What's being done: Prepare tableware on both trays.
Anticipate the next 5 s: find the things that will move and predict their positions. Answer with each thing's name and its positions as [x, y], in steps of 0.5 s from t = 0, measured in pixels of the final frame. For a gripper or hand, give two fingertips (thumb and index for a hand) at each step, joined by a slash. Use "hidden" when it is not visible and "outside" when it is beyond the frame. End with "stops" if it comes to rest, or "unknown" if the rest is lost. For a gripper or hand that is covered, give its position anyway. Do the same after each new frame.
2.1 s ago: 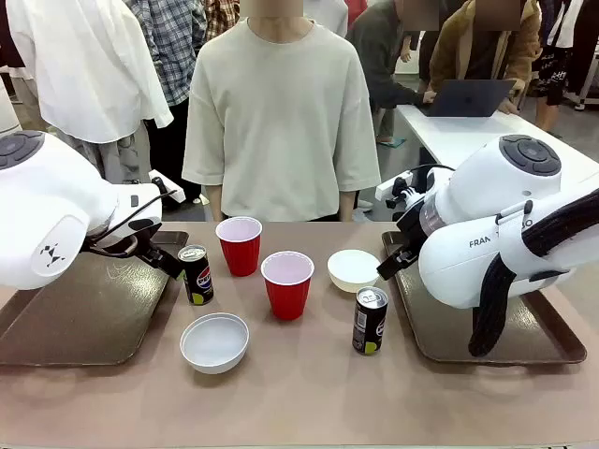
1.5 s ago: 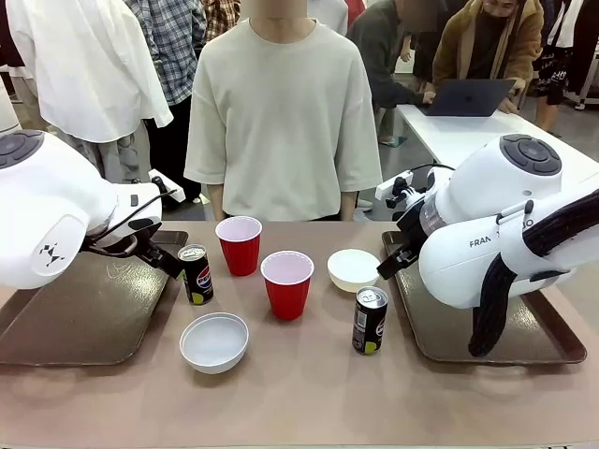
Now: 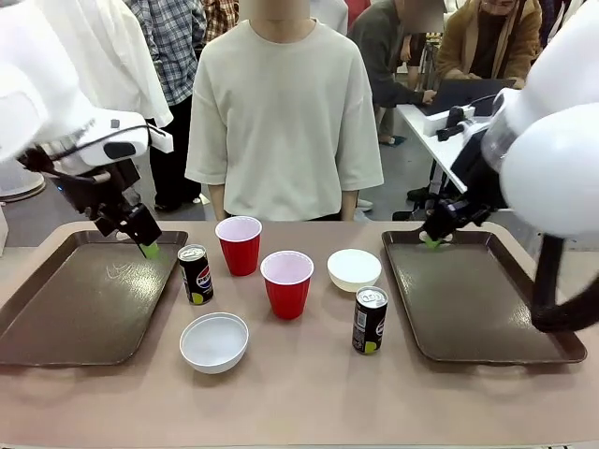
black Pepsi can: [370, 320] [370, 320] [370, 320] [370, 320] [370, 320] [370, 320] [370, 320] [370, 320] [358, 283] [328, 192] [285, 101]
hand on the right: outside outside outside outside outside outside [329, 188]/[329, 205] [339, 240]/[363, 261] [337, 262]/[370, 282] [320, 182]/[321, 193] [293, 98]/[265, 102]
robot's left gripper: [151, 253]/[113, 233] [155, 253]/[118, 233] [131, 209]/[123, 214] [47, 209]/[55, 236] [53, 223]/[49, 252] [48, 224]/[45, 254] [48, 224]/[44, 253] [60, 224]/[50, 251] [148, 267]/[105, 270] [196, 323]/[149, 320] [194, 325]/[147, 321]
robot's right gripper: [472, 223]/[430, 242] [460, 228]/[421, 245] [457, 228]/[453, 212] [480, 257]/[488, 219] [466, 263]/[465, 229] stops

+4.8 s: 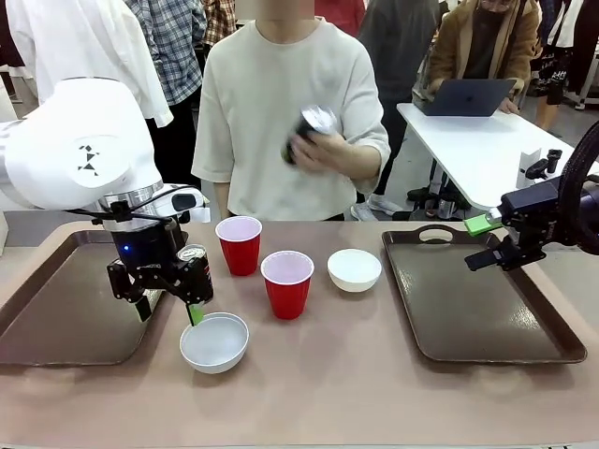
black Pepsi can: [310, 137] [270, 75] [339, 130] [471, 224] [480, 246] [484, 254] stops
black Pepsi can: [196, 275] [196, 275] [196, 275] [196, 275] [196, 275] [196, 275] [196, 275] [196, 275] [196, 275] [196, 275] [183, 273]
white bowl: [214, 343] [214, 343] [214, 343] [214, 343] [214, 343] [216, 339] [195, 302] [149, 277] [97, 274] [68, 271] [70, 272]
hand on the left: outside outside outside outside outside outside outside outside outside [195, 221]/[181, 232] [199, 265]/[185, 269]
hand on the right: [310, 135]/[291, 139] [286, 68]/[250, 71] [350, 114]/[333, 116] [459, 199]/[490, 194] [464, 205]/[476, 198] outside outside outside outside outside outside
robot's left gripper: [196, 323]/[149, 320] [202, 318]/[155, 312] [196, 330]/[149, 322] [204, 331]/[176, 328] [200, 348]/[185, 346] [197, 339]/[194, 338] [171, 316]/[168, 316] [147, 278]/[145, 278] [70, 269]/[68, 269] [44, 272]/[41, 272] [43, 272]/[40, 272]

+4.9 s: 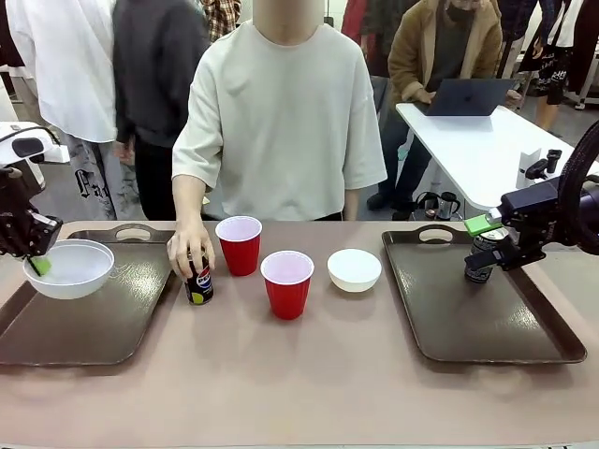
black Pepsi can: [196, 275] [134, 264] [96, 259] stops
white bowl: [68, 269] [75, 282] stops
hand on the left: [212, 267]/[199, 271] [146, 261]/[126, 261] [107, 257]/[81, 254] outside outside outside outside outside outside outside outside
robot's left gripper: [43, 271]/[40, 271] [50, 287]/[47, 287] stops

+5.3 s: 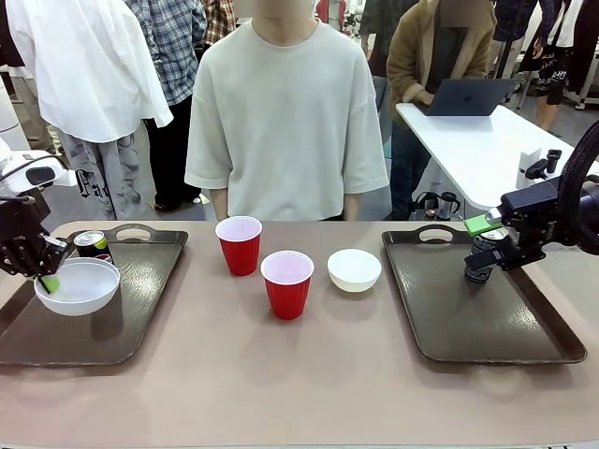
white bowl: [77, 286] [83, 314] [87, 320] [83, 326] stops
red plastic cup: [287, 283] [287, 283] [287, 283] [287, 283] [287, 283] [287, 283] [287, 283] [286, 274] [281, 226] [281, 174] [282, 121]
hand on the right: outside outside outside outside outside [297, 211]/[321, 227] [282, 242]/[320, 268] [277, 250]/[310, 284] [277, 207]/[304, 244] [291, 168]/[288, 191] [305, 129]/[272, 138]
robot's left gripper: [51, 290]/[49, 290] [58, 319]/[56, 319] [65, 323]/[62, 323] [86, 315]/[43, 314] [82, 302]/[45, 301] [75, 260]/[30, 267] [32, 155]/[11, 200] [11, 150]/[1, 202] [14, 145]/[1, 196] stops
robot's right gripper: [469, 265]/[467, 230] [469, 265]/[467, 230] [469, 265]/[467, 230] [469, 265]/[467, 230] [469, 265]/[467, 230] [469, 265]/[467, 230] [469, 265]/[467, 230] [469, 265]/[468, 230] [469, 265]/[468, 230] [474, 266]/[461, 239] [424, 247]/[385, 235]

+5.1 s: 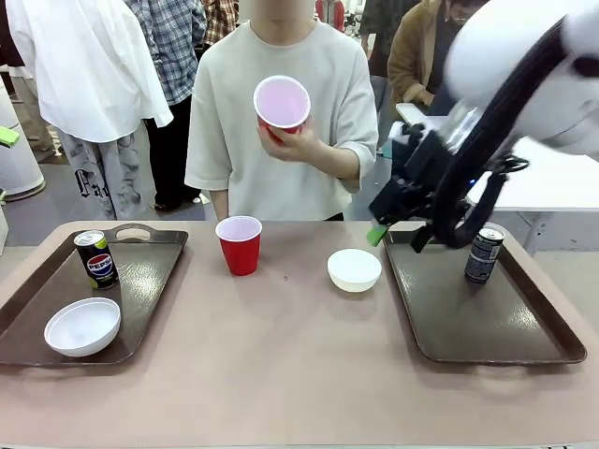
red plastic cup: [282, 110] [371, 212] [436, 253] stops
red plastic cup: [240, 245] [240, 245] [240, 245] [240, 245] [240, 245] [240, 245] [240, 245] [240, 245] [240, 245] [240, 245] [226, 245]
hand on the left: outside outside outside outside outside outside outside outside outside [241, 204]/[230, 228] [239, 219]/[204, 255]
hand on the right: [308, 122]/[269, 127] [360, 192]/[393, 217] [412, 243]/[441, 239] [411, 221]/[446, 220] outside outside outside outside outside outside outside
robot's right gripper: [414, 249]/[373, 242] [400, 247]/[358, 245] [506, 265]/[456, 263] [508, 265]/[458, 263] [450, 257]/[400, 255] [419, 250]/[372, 246] [416, 249]/[369, 246] [392, 264]/[351, 258] [384, 272]/[356, 269] [372, 275]/[363, 274] [367, 274]/[366, 273]

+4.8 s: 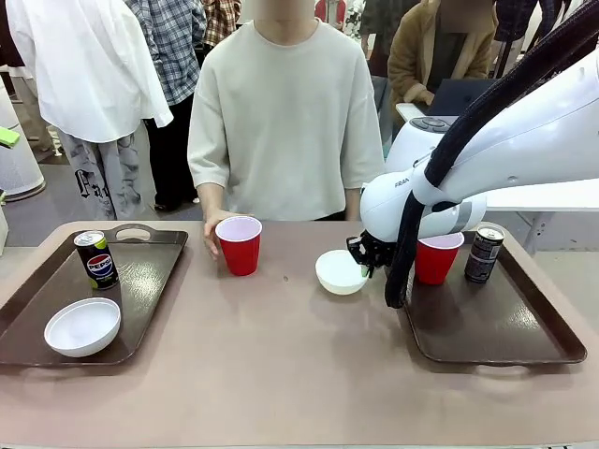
white bowl: [343, 272] [353, 267] [364, 262] [375, 257] [421, 261] [456, 279] [465, 297] [469, 313] [468, 320] stops
red plastic cup: [240, 245] [206, 244] [173, 244] [139, 243] stops
hand on the left: [251, 217]/[217, 254] [222, 223]/[184, 255] [193, 229]/[152, 255] [165, 235]/[119, 255] [118, 176]/[121, 185] outside outside outside outside outside outside
robot's right gripper: [367, 275]/[366, 274] [376, 267]/[374, 266] [409, 250]/[407, 250] [407, 255]/[405, 255] [452, 260]/[450, 260] [488, 277]/[486, 277] [494, 292]/[492, 292] [496, 311]/[490, 311] [504, 296]/[479, 295] [522, 288]/[479, 278] [501, 263]/[476, 217]

